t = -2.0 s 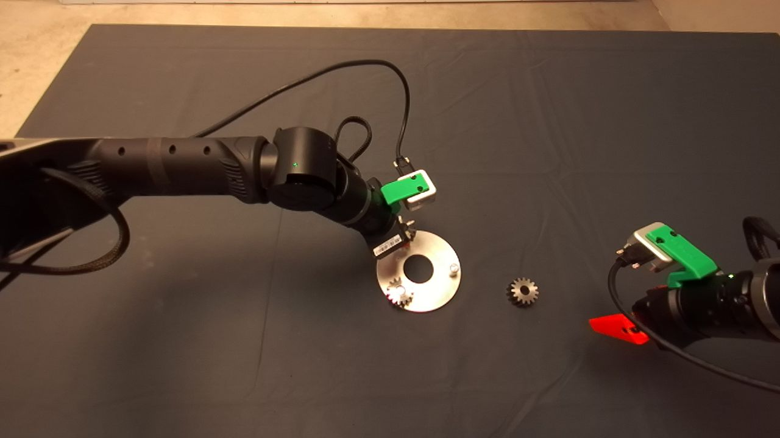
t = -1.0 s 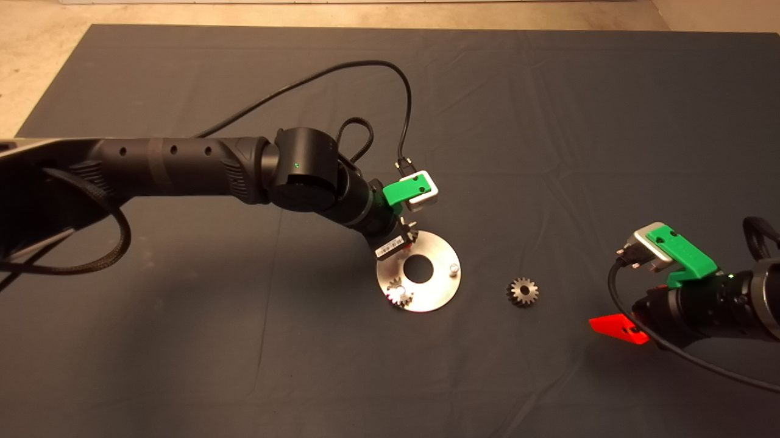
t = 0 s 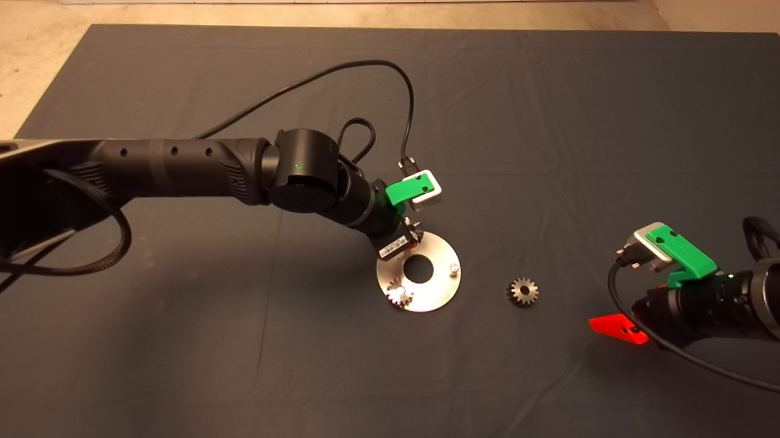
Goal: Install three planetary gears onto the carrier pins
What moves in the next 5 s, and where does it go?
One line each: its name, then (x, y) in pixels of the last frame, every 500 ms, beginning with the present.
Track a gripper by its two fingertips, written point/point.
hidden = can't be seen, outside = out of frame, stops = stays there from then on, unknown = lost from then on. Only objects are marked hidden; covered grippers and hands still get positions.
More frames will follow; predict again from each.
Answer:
robot's left gripper: (404, 229)/(410, 240) (407, 228)/(414, 239) (405, 226)/(411, 237) (404, 226)/(411, 237) (399, 226)/(406, 237) (398, 227)/(405, 238) (400, 232)/(407, 244) (401, 236)/(407, 247) (403, 236)/(411, 250) (403, 235)/(415, 255) (351, 235)/(365, 256)

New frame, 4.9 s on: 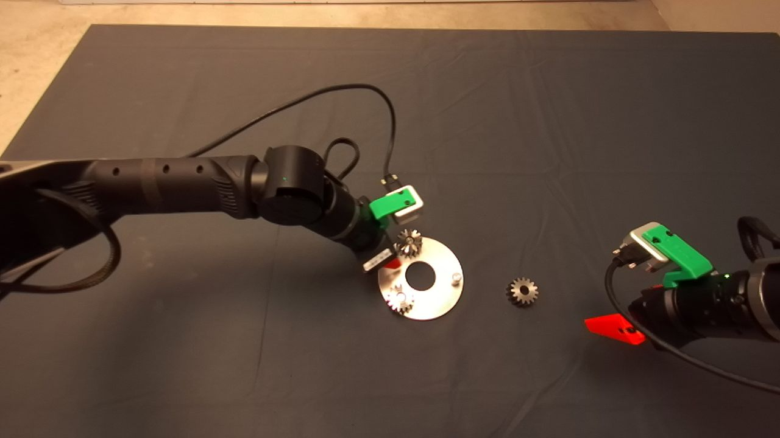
robot's left gripper: (381, 239)/(395, 261) (270, 252)/(290, 270) (246, 306)/(273, 325) (261, 301)/(294, 320) (273, 304)/(306, 323) (280, 303)/(312, 323) stops
robot's right gripper: (591, 320)/(641, 296) (579, 323)/(627, 299) (569, 339)/(614, 312) (569, 350)/(614, 323) (546, 369)/(589, 335) (542, 333)/(585, 300) (524, 314)/(567, 283) (508, 317)/(549, 288) (510, 312)/(546, 286) (512, 313)/(544, 291) (513, 311)/(541, 292)

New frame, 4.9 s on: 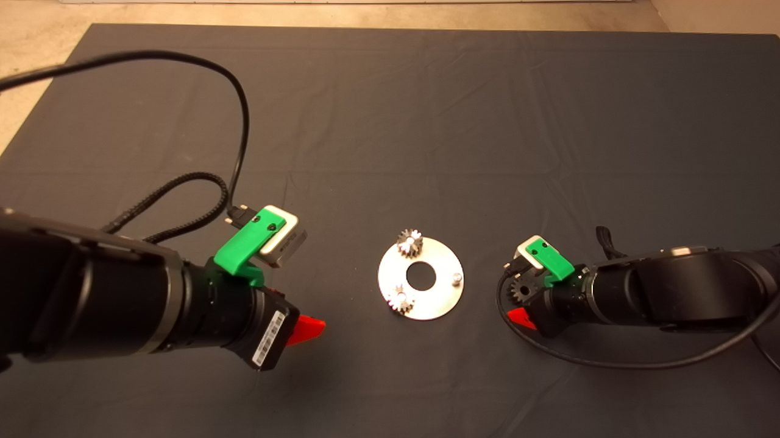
small steel gear: (523, 292) (523, 292) (523, 292) (523, 290) (520, 295) (514, 272) (486, 267) (464, 272) (461, 271) stops
robot's right gripper: (513, 312)/(542, 292) (513, 309)/(538, 292) (515, 303)/(535, 291) (516, 300)/(532, 290) (515, 302)/(531, 292) (513, 279)/(528, 268) (475, 280)/(490, 265) (472, 288)/(486, 274) (476, 280)/(490, 266) (461, 280)/(474, 266) (460, 298)/(473, 283)

